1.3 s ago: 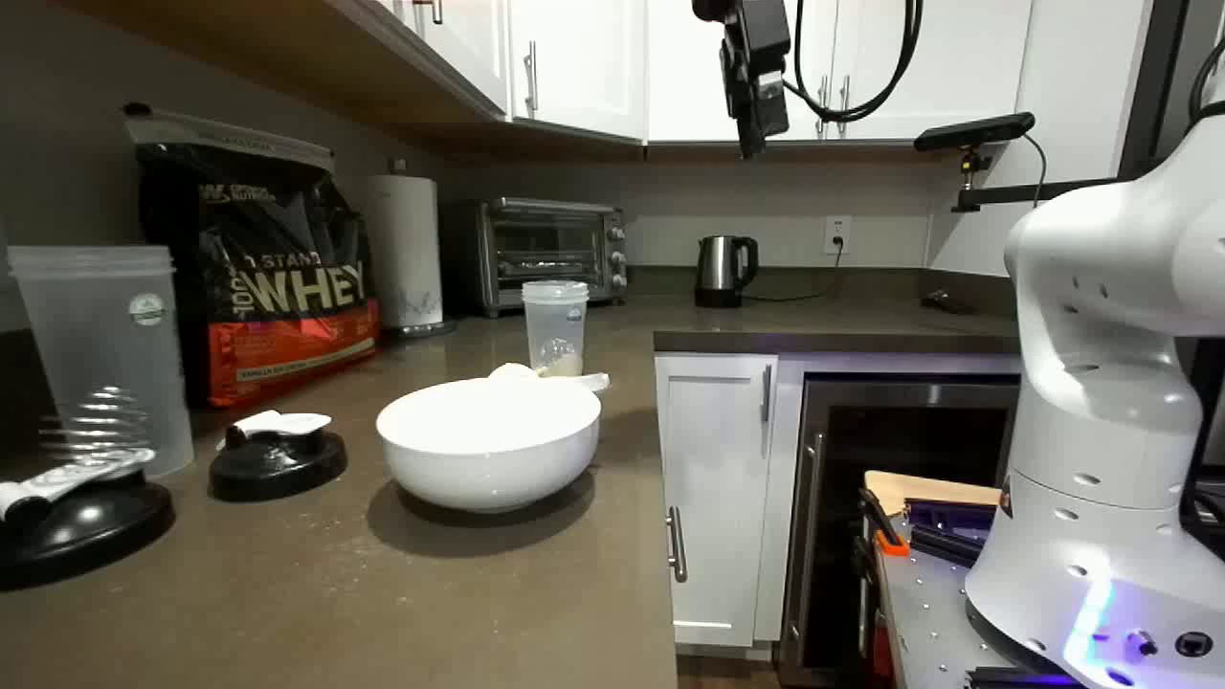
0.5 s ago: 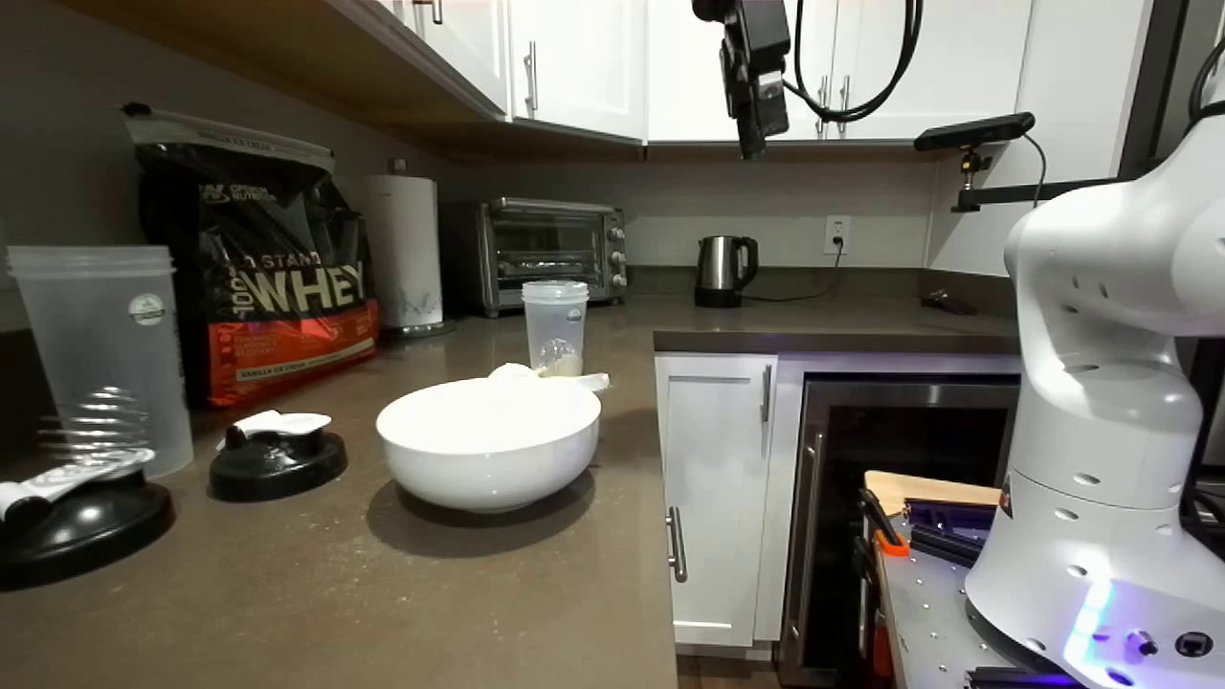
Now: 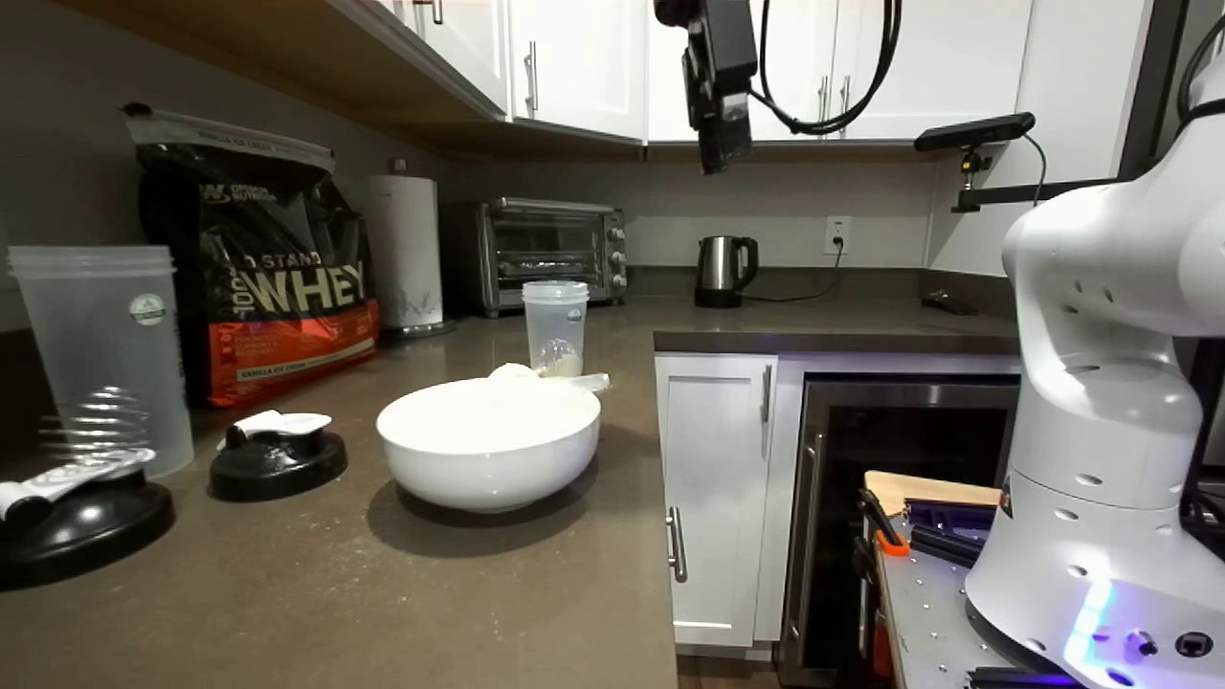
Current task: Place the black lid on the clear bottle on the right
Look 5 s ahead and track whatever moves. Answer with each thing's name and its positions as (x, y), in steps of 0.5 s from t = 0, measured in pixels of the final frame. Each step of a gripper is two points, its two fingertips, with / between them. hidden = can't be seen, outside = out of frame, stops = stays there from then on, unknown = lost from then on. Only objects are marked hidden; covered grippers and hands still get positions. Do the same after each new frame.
gripper: (716, 174)/(734, 162) (558, 183)/(543, 190) (531, 186)/(509, 195) (516, 190)/(491, 199) (445, 217)/(394, 224) (384, 273)/(308, 284) (366, 315)/(289, 336) (352, 334)/(277, 360) (347, 365)/(273, 397) (327, 398)/(272, 427) (328, 401)/(272, 431)

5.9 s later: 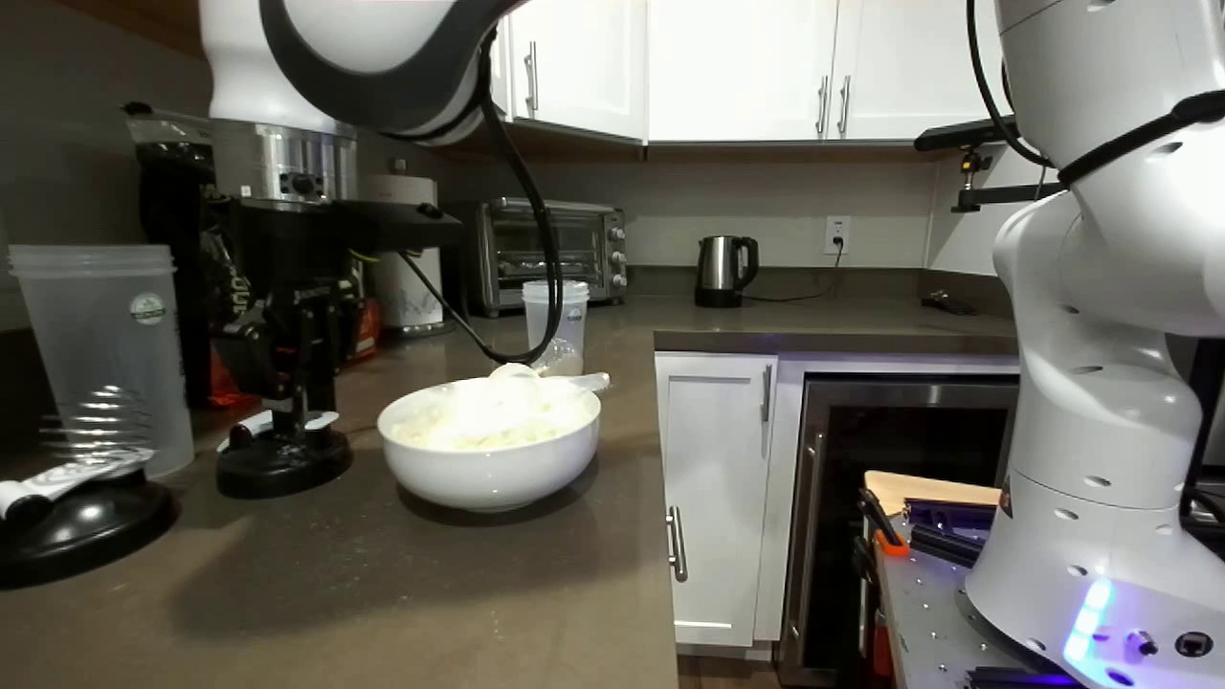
black lid with white flip cap: (283, 455) (290, 451) (310, 434) (324, 389) (365, 358) (410, 314) (471, 268) (517, 239) (535, 244) (549, 250) (550, 255)
gripper: (322, 419)/(292, 436) (328, 416)/(300, 432) (343, 399)/(317, 414) (357, 357)/(331, 369) (401, 336)/(378, 346) (447, 285)/(426, 292) (514, 234)/(497, 238) (547, 224)/(530, 226) (562, 230)/(546, 233) (574, 234)/(558, 238) (573, 240)/(557, 244)

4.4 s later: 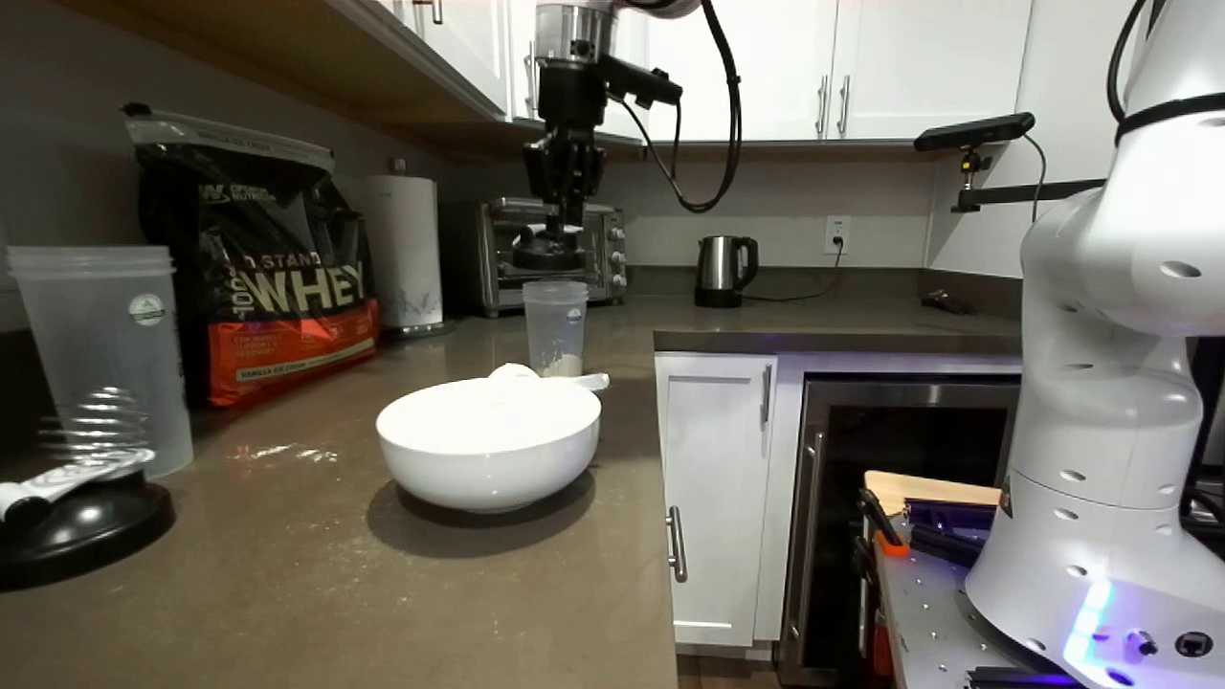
gripper: (572, 233)/(556, 236) (575, 240)/(558, 243) (567, 245)/(551, 249) (572, 250)/(556, 254) (573, 251)/(557, 254) (569, 252)/(552, 255) (570, 252)/(553, 255) (572, 251)/(555, 254) (576, 253)/(560, 256) stops

